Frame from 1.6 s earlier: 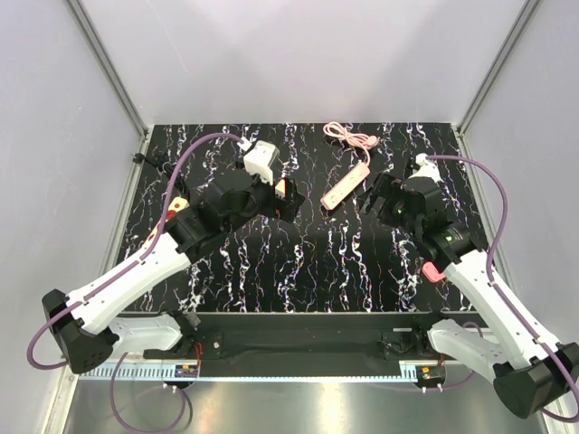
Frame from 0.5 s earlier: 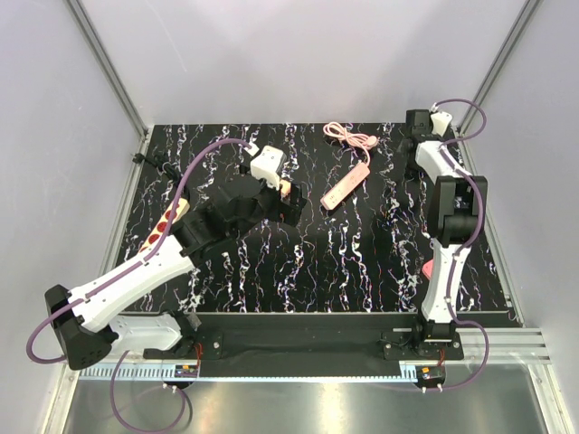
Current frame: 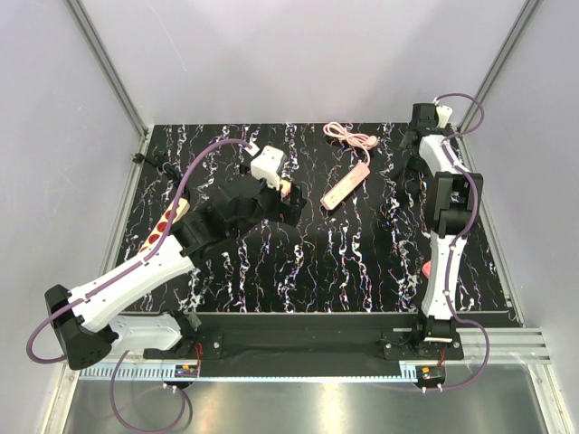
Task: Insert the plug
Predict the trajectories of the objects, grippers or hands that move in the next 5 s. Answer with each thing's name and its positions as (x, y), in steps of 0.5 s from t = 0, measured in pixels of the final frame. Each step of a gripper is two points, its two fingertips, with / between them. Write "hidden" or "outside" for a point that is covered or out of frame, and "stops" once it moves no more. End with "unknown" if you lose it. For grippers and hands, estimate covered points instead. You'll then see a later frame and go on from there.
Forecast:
black cube adapter: (415, 164) (391, 173) (366, 182) (329, 213) (311, 228) (313, 230) (311, 211) (309, 178) (305, 179) (303, 183) (354, 164)
robot's left gripper: (273, 185)/(305, 199) (274, 185)/(305, 199) (263, 179)/(296, 188) (246, 179)/(265, 174) (288, 222)/(305, 220) (302, 231)/(313, 229) (304, 207)/(312, 198) (298, 178)/(301, 164) (299, 185)/(302, 170) (295, 189)/(300, 168) (265, 171)/(285, 161)
robot's right gripper: (413, 146)/(436, 156) (416, 155)/(433, 160) (380, 184)/(399, 180) (325, 224)/(338, 209) (310, 240)/(316, 218) (309, 244)/(314, 220) (306, 213)/(328, 190) (298, 183)/(324, 170) (287, 182)/(311, 169) (288, 179)/(309, 168) (346, 163)/(364, 157)

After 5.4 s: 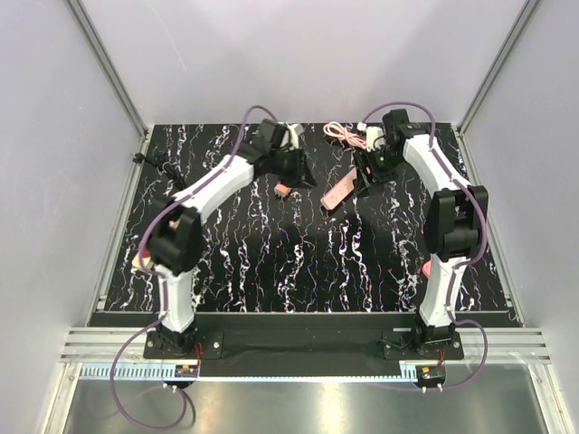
black cube adapter: (364, 184) (361, 177) (360, 176) (358, 176) (357, 176) (355, 176) (355, 176) (356, 176) (357, 174) (367, 159) (373, 167)
robot's left gripper: (312, 185)/(316, 184) (334, 185)/(334, 185) (332, 188)/(333, 188) (332, 187)/(333, 187) (335, 186)/(335, 186) (335, 186)/(335, 186) (333, 185)/(335, 184) (311, 188)/(330, 187) (318, 190)/(337, 196) (325, 191)/(340, 199) (330, 200)/(341, 207)
robot's right gripper: (358, 190)/(374, 186) (358, 183)/(372, 177) (358, 183)/(371, 176) (356, 178)/(369, 171) (350, 181)/(363, 173) (350, 180)/(362, 172) (349, 180)/(362, 171) (349, 181)/(363, 173) (350, 180)/(363, 174) (362, 162)/(379, 159) (368, 171)/(386, 168)

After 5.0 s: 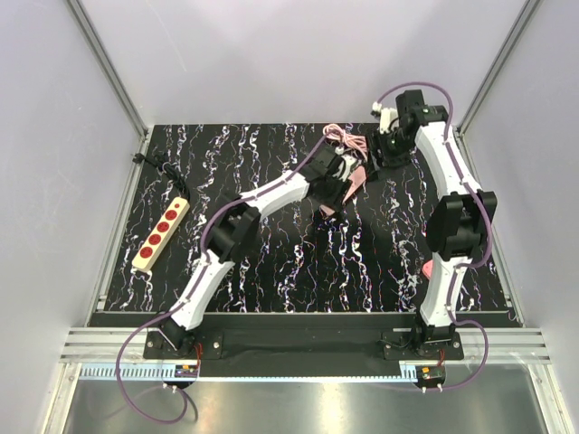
pink power strip: (346, 190) (331, 229) (328, 235) stops
black cube adapter: (374, 168) (358, 208) (349, 216) (348, 220) (347, 221) (343, 222) stops
robot's left gripper: (329, 202)/(340, 208) (314, 241)/(327, 247) (262, 195)/(285, 192) (240, 196)/(261, 183) (242, 194)/(261, 180) stops
robot's right gripper: (368, 174)/(386, 171) (355, 214)/(371, 208) (343, 221)/(358, 211) (346, 231)/(359, 219) (344, 227)/(357, 215) (340, 231)/(353, 219) (339, 229)/(352, 218) (337, 227)/(351, 217) stops

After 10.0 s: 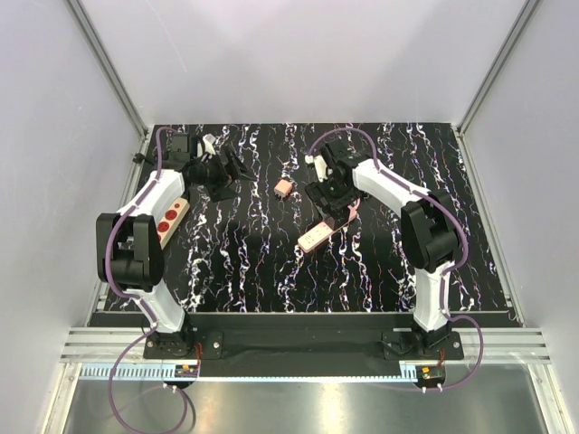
pink power strip: (327, 230) (327, 230) (327, 230) (327, 230) (327, 230) (327, 231) (328, 230) (334, 228) (340, 225) (345, 223) (345, 223)
black cube adapter: (338, 217) (338, 217) (338, 217) (338, 217) (339, 217) (342, 219) (343, 220) (350, 222) (357, 224) (363, 225) (363, 225)
robot's left gripper: (238, 194)/(255, 178) (238, 194)/(255, 178) (238, 194)/(255, 178) (238, 194)/(255, 178) (238, 195)/(255, 179) (238, 196)/(255, 181) (235, 194)/(253, 178) (229, 192)/(247, 176) (229, 195)/(252, 184) (246, 186)/(271, 183) (267, 183)/(288, 188)
robot's right gripper: (322, 219)/(344, 206) (328, 215)/(345, 207) (327, 216)/(343, 208) (325, 219)/(342, 210) (324, 219)/(342, 212) (329, 225)/(352, 217) (328, 213)/(351, 205) (316, 244)/(323, 241) (328, 233)/(343, 229) (344, 227)/(374, 226) (348, 223)/(377, 224)

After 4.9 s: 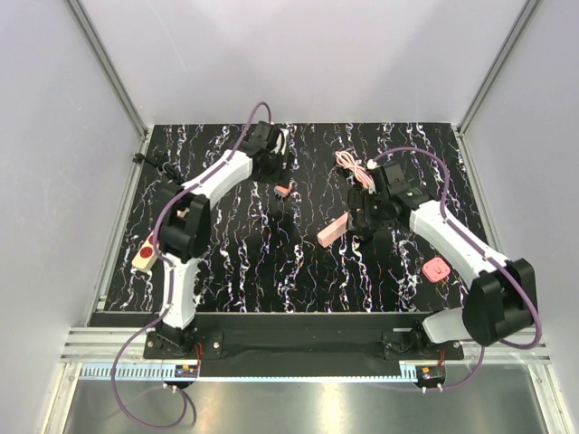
small pink plug: (283, 188) (282, 188) (292, 193) (308, 201) (321, 206) (334, 211) (344, 229) (350, 244) (350, 244) (344, 240) (343, 249)
robot's left gripper: (266, 182)/(287, 186) (270, 184)/(289, 191) (275, 198)/(285, 203) (301, 191)/(310, 201) (313, 206)/(321, 217) (312, 211)/(320, 224) (303, 203)/(319, 222) (316, 217)/(327, 225) (313, 227)/(321, 228) (319, 234)/(320, 234) (321, 238)/(321, 238)
robot's right gripper: (348, 226)/(378, 227) (339, 224)/(366, 227) (334, 217)/(359, 221) (317, 207)/(331, 213) (314, 205)/(323, 212) (308, 217)/(312, 220) (335, 226)/(341, 230) (347, 240)/(353, 245) (347, 240)/(351, 247) (342, 234)/(344, 240) (341, 245)/(344, 251)

